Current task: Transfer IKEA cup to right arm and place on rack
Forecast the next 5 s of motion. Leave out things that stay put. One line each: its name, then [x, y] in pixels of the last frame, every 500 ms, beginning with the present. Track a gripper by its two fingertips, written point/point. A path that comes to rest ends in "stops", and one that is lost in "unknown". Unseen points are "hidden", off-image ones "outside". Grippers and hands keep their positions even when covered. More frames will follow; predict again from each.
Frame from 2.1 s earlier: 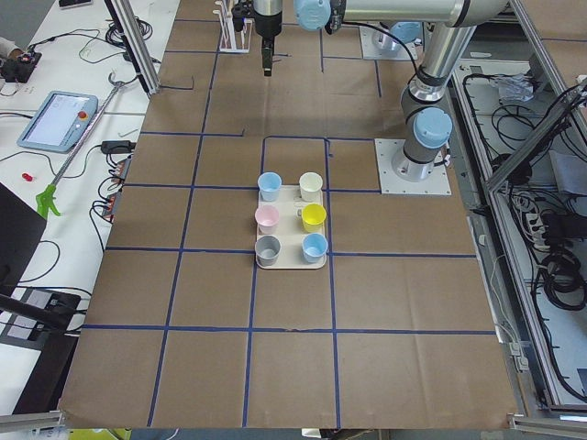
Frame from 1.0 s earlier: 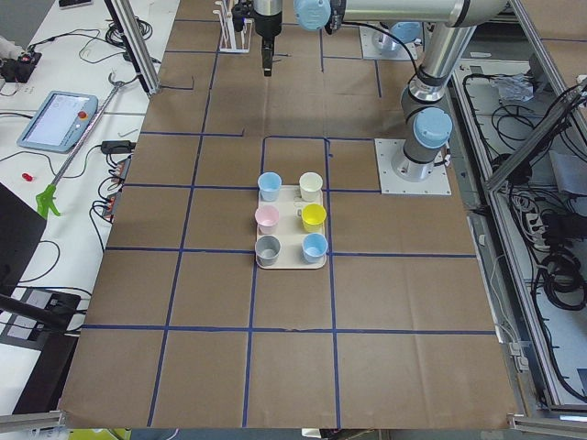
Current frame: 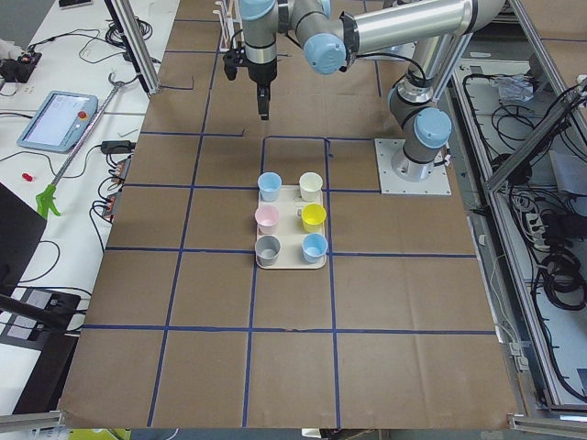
light blue cup: [270, 186] [270, 186] [270, 186] [270, 186] [270, 187] [271, 188] [271, 189] [255, 154] [232, 106] [227, 71] [224, 38]
robot's left gripper: [265, 117]/[266, 96] [266, 147]/[267, 125] [268, 169]/[270, 148] [269, 183]/[271, 162] [270, 187]/[272, 166] [271, 185]/[272, 173] [274, 181]/[274, 181] [256, 152]/[256, 151] [237, 104]/[237, 103] [227, 55]/[228, 55] [228, 30]/[229, 30]
robot's right gripper: outside outside outside outside outside/[238, 4] outside/[246, 11] stops

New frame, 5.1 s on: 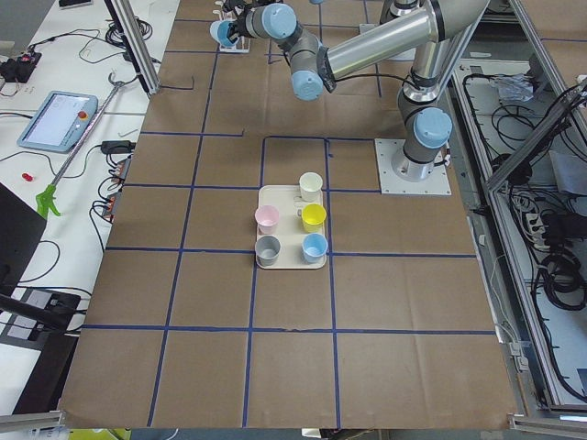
light blue cup: [223, 32] [233, 29] [242, 25] stops
robot's left gripper: [231, 28]/[231, 27] [246, 24]/[247, 24] [254, 20]/[255, 20] stops
robot's right gripper: outside/[250, 12] outside/[249, 12] outside/[249, 8] outside/[250, 7] outside/[258, 20] [252, 7]/[263, 28] [246, 6]/[257, 28] [238, 10]/[250, 31] [235, 13]/[247, 35] stops

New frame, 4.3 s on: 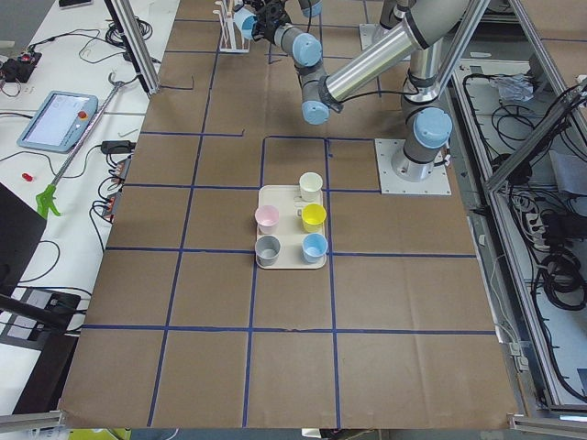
light blue cup: [246, 24] [246, 24] [247, 24] [242, 19] [235, 12] [228, 5] hidden hidden hidden hidden [213, 1]
robot's left gripper: [256, 19]/[257, 18] [256, 19]/[257, 18] [252, 20]/[260, 14] [247, 26]/[264, 11] [233, 43]/[250, 24] [214, 66]/[225, 42] [218, 88]/[220, 65] [244, 83]/[245, 63] [259, 82]/[260, 63] [278, 107]/[276, 87] [303, 146]/[301, 125]
robot's right gripper: [235, 13]/[247, 34] [235, 15]/[246, 34] [235, 17]/[244, 33] [235, 17]/[243, 32] [229, 9]/[237, 25] outside/[224, 4] outside outside outside outside outside

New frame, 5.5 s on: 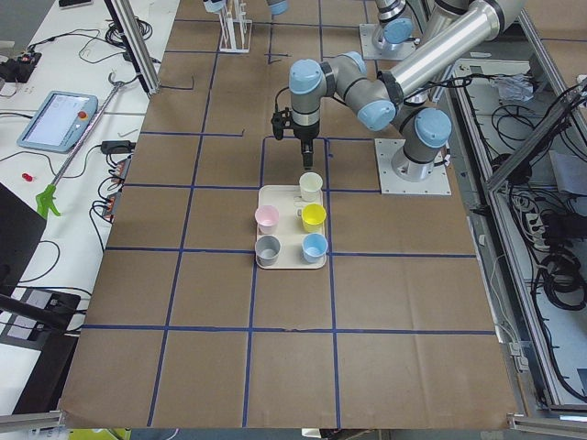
light blue cup: [215, 4] [218, 14] [218, 20] stops
cream cup: [311, 186] [311, 186] [311, 187] [293, 176] [274, 164] [254, 151] [220, 102] [212, 69] [215, 44] [224, 41] [234, 39]
robot's left gripper: [308, 170]/[306, 149] [308, 184]/[308, 164] [311, 188]/[311, 168] [315, 182]/[315, 176] [306, 172]/[306, 171] [262, 143]/[263, 142] [221, 89]/[221, 89] [210, 46]/[210, 45] [226, 38]/[227, 37] [246, 39]/[247, 39] [253, 36]/[254, 35]
robot's right gripper: outside [209, 6]/outside [210, 6]/outside outside outside outside outside outside stops

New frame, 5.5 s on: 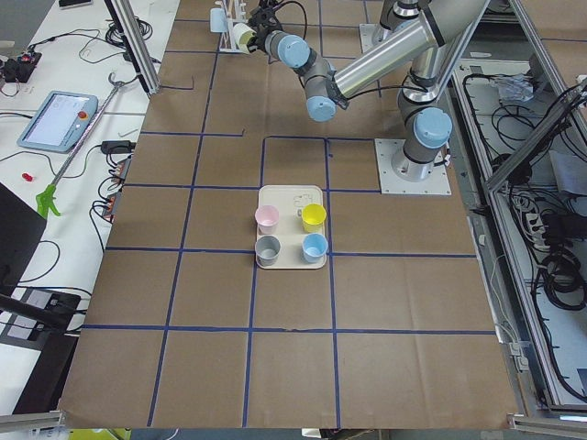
cream cup: [245, 38] [245, 38] [245, 38] [245, 38] [245, 38] [246, 38] [246, 38] [241, 32] [236, 25] hidden hidden
robot's left gripper: [255, 36]/[256, 35] [255, 36]/[256, 35] [255, 35]/[256, 35] [256, 35]/[256, 35] [256, 35]/[256, 35] [255, 35]/[256, 35] [253, 37]/[258, 33] [245, 45]/[263, 28] [236, 59]/[253, 39] [227, 87]/[237, 64] [228, 91]/[232, 70]
robot's right gripper: outside/[251, 16] [246, 13]/[260, 31] [243, 17]/[259, 34] [236, 26]/[252, 42] [234, 29]/[250, 44] [235, 32]/[248, 44] [236, 32]/[248, 44] [235, 31]/[247, 43] [227, 21]/[238, 32] outside/[220, 0] outside

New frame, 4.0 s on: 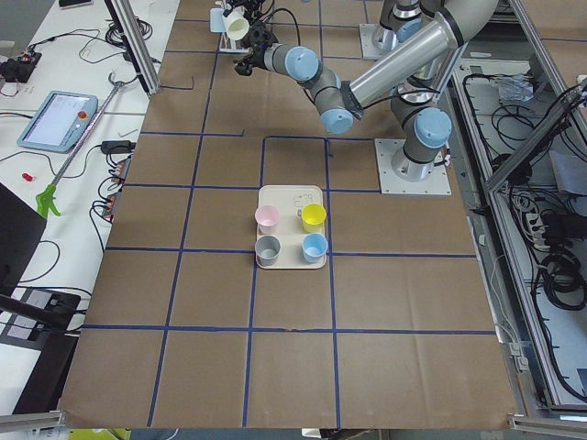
cream cup: [236, 25] hidden hidden hidden hidden hidden hidden [220, 3] stops
robot's left gripper: [236, 61]/[252, 41] [226, 88]/[235, 65] [230, 91]/[233, 70] [254, 80]/[255, 61] [269, 79]/[270, 61] stops
robot's right gripper: [226, 18]/[237, 30] outside outside outside outside outside outside outside outside outside outside

